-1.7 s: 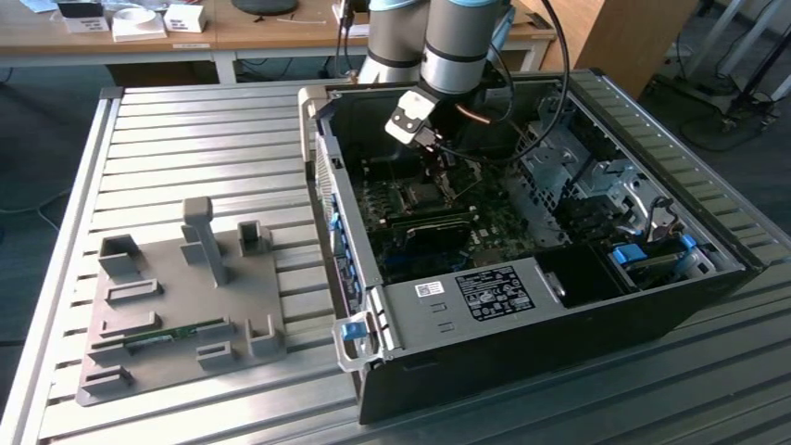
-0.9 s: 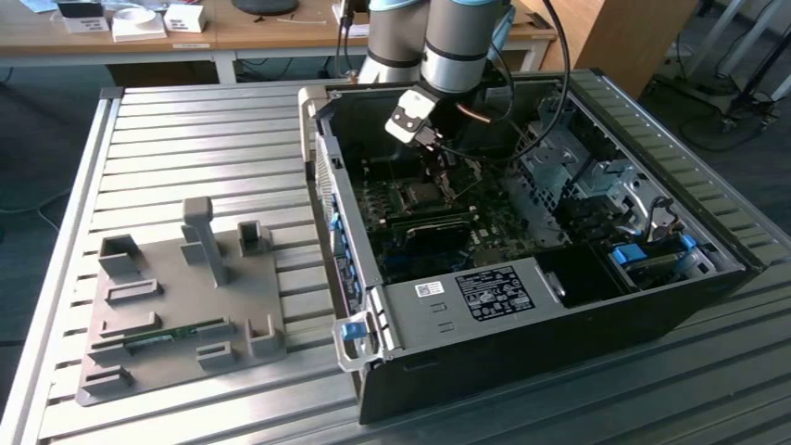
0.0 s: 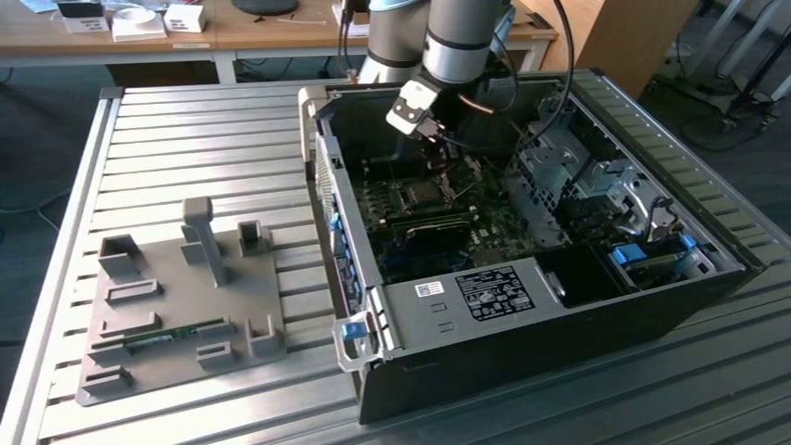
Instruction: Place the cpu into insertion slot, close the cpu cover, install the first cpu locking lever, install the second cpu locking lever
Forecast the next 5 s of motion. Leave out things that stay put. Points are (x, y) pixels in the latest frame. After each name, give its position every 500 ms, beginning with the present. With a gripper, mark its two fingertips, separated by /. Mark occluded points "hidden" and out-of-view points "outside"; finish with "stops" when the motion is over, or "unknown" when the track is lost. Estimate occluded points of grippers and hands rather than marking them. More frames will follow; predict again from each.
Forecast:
gripper: (432, 175)/(432, 175) (433, 172)/(433, 171) (434, 167)/(434, 167) (435, 165)/(434, 165) (435, 165)/(434, 164) (435, 165)/(435, 164) (438, 164)/(438, 164) (443, 163)/(443, 163) (448, 163)/(448, 162) (453, 162)/(453, 162) (457, 161)/(457, 161)

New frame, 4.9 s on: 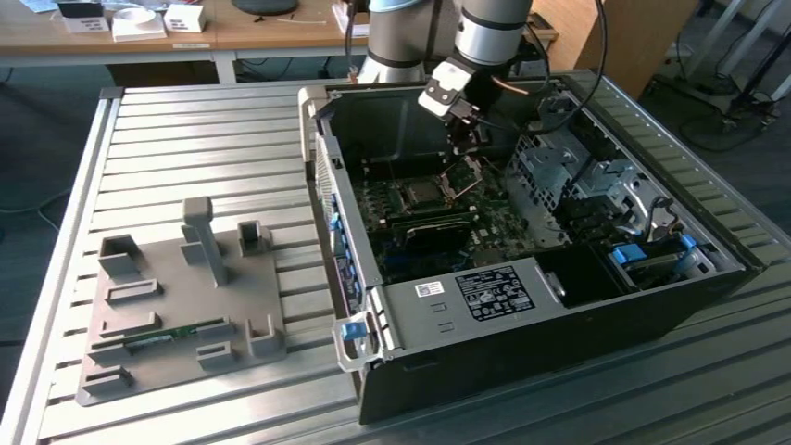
gripper: (456, 161)/(456, 161) (461, 161)/(461, 160) (465, 160)/(465, 160) (465, 160)/(465, 160) (469, 160)/(469, 159) (475, 159)/(475, 158) (481, 158)/(481, 158) (486, 157)/(486, 157) (489, 157)/(489, 156) stops

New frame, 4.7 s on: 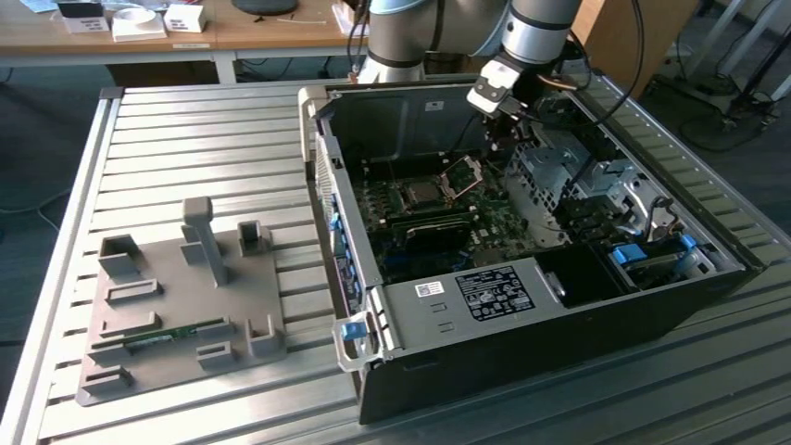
metal CPU socket cover: (461, 177) (461, 177) (461, 177) (461, 177) (461, 177) (461, 177) (460, 176) (457, 174) (445, 181) (433, 188) (424, 193)
gripper: (493, 156)/(493, 156) (493, 157)/(493, 157) (493, 159)/(493, 159) (492, 163)/(492, 162) (491, 166)/(491, 166) (490, 167)/(490, 167) (488, 167)/(488, 167) (480, 168)/(479, 167) (467, 169)/(467, 168) (456, 169)/(456, 169) (456, 170)/(456, 169)

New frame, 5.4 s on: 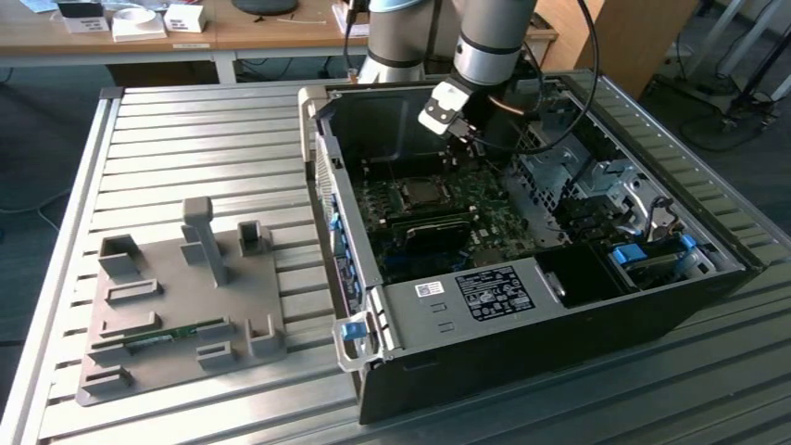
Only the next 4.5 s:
gripper: (456, 170)/(455, 169) (451, 171)/(451, 170) (451, 171)/(451, 170) (446, 172)/(446, 172) (441, 173)/(440, 173) stops

